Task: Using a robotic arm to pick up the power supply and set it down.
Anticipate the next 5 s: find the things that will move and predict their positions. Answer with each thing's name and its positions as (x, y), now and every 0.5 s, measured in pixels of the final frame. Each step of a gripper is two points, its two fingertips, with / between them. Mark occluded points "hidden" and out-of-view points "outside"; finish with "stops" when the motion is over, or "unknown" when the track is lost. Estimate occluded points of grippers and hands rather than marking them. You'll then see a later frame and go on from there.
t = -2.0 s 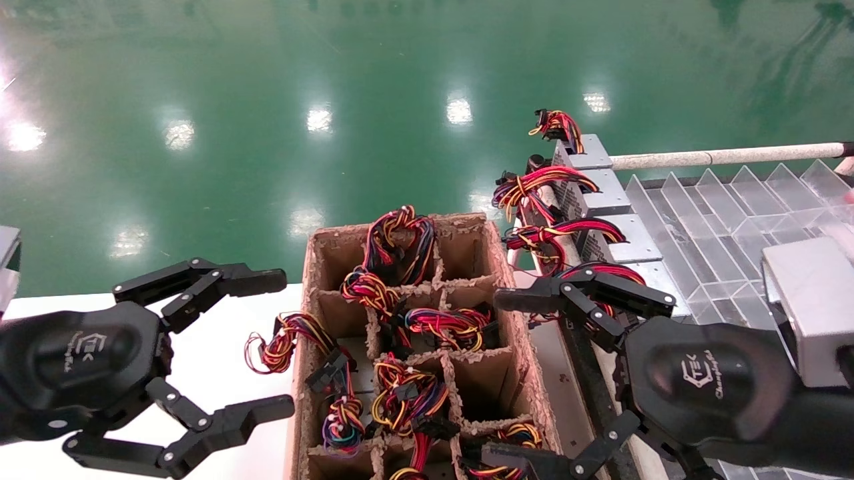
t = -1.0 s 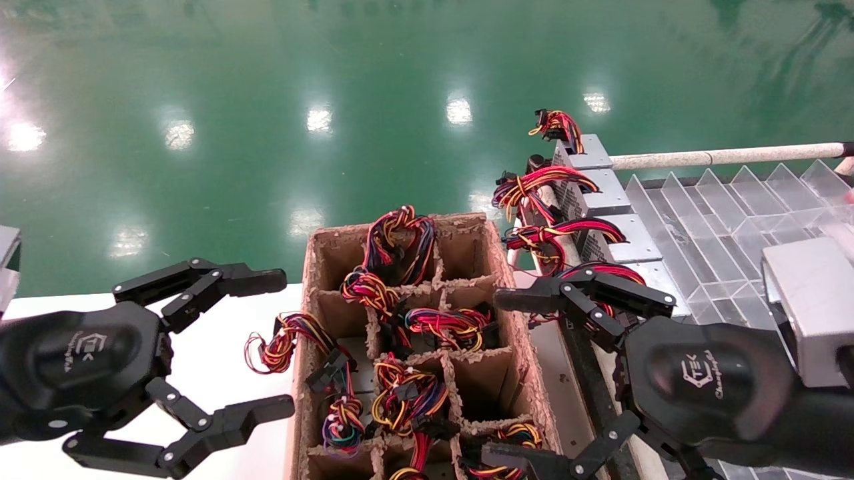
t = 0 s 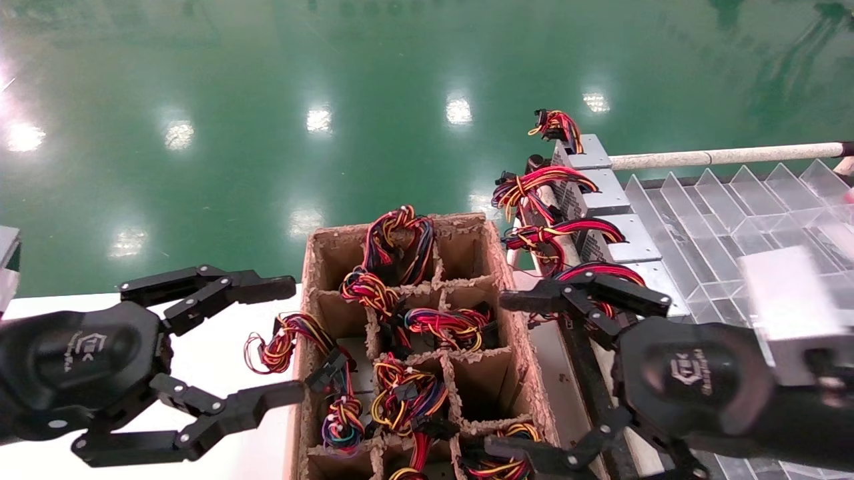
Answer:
grey power supply with coloured cables: (467, 333) (467, 333) (467, 333) (467, 333) (467, 333) (467, 333) (467, 333) (467, 333) (467, 332) (472, 315) (487, 207)
robot's left gripper: (296, 391)/(289, 283) (308, 362)/(303, 301) (312, 338)/(310, 320) stops
robot's right gripper: (504, 435)/(511, 329) (439, 379)/(452, 309) (443, 377)/(451, 315) (454, 368)/(461, 320) (449, 348)/(453, 325) (440, 344)/(441, 334) (444, 356)/(447, 334) (446, 356)/(450, 327) (456, 341)/(457, 327) (459, 271)/(459, 267) (491, 95)/(492, 91)

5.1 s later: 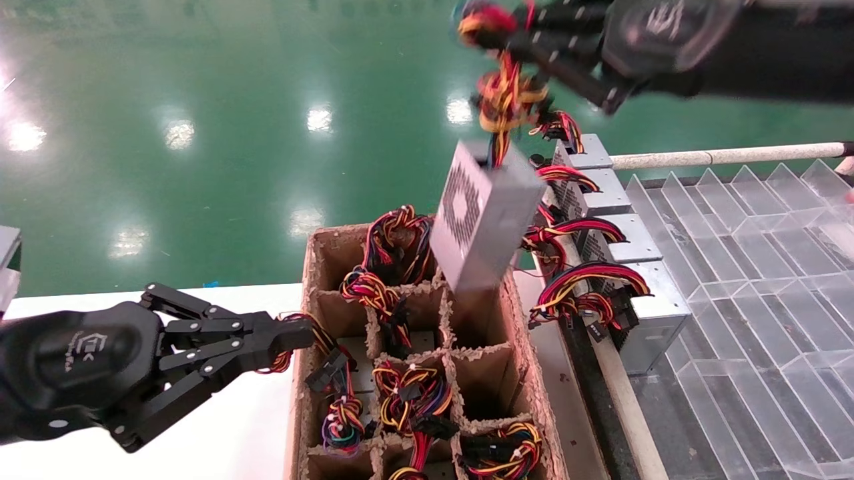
grey power supply with coloured cables: (490, 191) (578, 96) (683, 130) (694, 168) (660, 173) (637, 167) (625, 162) (612, 157) (615, 158) stops
robot's right gripper: (501, 73)/(502, 69) outside (738, 2)/outside (717, 74)/(720, 71) (653, 79)/(655, 76) (623, 74)/(625, 71) (601, 79)/(603, 77) (588, 87)/(590, 85) (599, 96)/(601, 94) (614, 92)/(620, 86) (619, 68)/(637, 47)

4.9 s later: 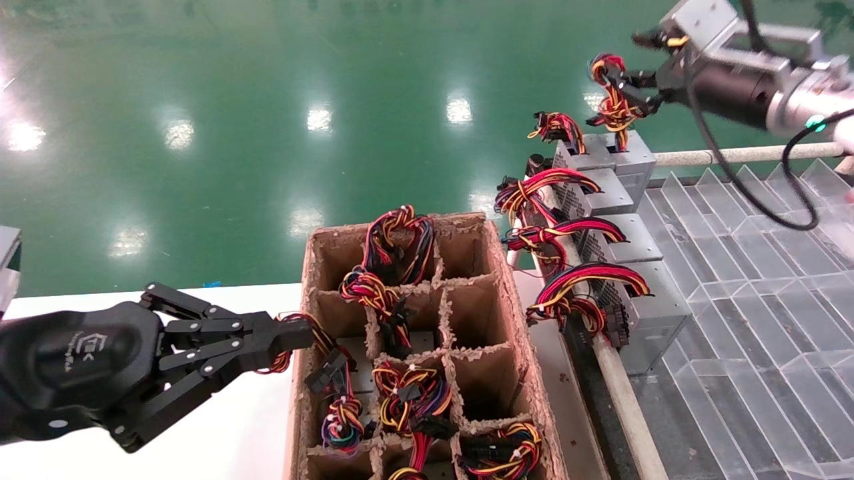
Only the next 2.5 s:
robot's left gripper: (312, 332)/(311, 326) (312, 332)/(311, 326) (312, 332)/(311, 326) (312, 340)/(310, 318) (307, 366)/(302, 298) (295, 392)/(288, 282)
robot's right gripper: (618, 71)/(634, 54) (613, 65)/(647, 24) (581, 91)/(623, 41) (552, 138)/(591, 85) (528, 228)/(556, 162) (516, 410)/(523, 301)

